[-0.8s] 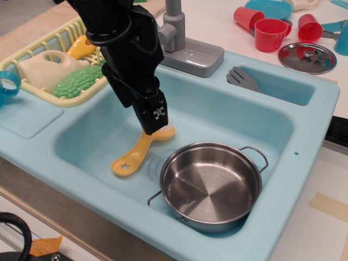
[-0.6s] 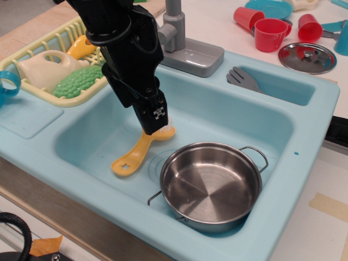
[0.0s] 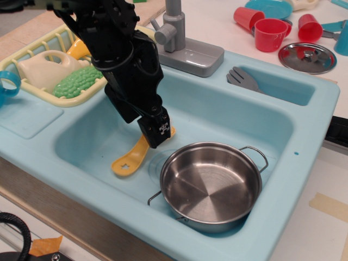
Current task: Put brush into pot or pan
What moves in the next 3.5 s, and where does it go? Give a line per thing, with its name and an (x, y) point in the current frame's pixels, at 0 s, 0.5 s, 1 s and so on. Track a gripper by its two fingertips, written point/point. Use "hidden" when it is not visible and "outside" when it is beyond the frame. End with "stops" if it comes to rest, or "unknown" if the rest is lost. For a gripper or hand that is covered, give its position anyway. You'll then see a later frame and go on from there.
yellow dish brush: (145, 145) (146, 143) (154, 135) (157, 129) (152, 116) (153, 120) (172, 135) (191, 165)
black robot gripper: (159, 145)/(131, 121) (158, 150)/(132, 127) (161, 148)/(142, 131) (160, 143)/(151, 133) (154, 132)/(146, 121) (153, 137)/(145, 124) (172, 151)/(163, 137) (186, 165)/(175, 151)

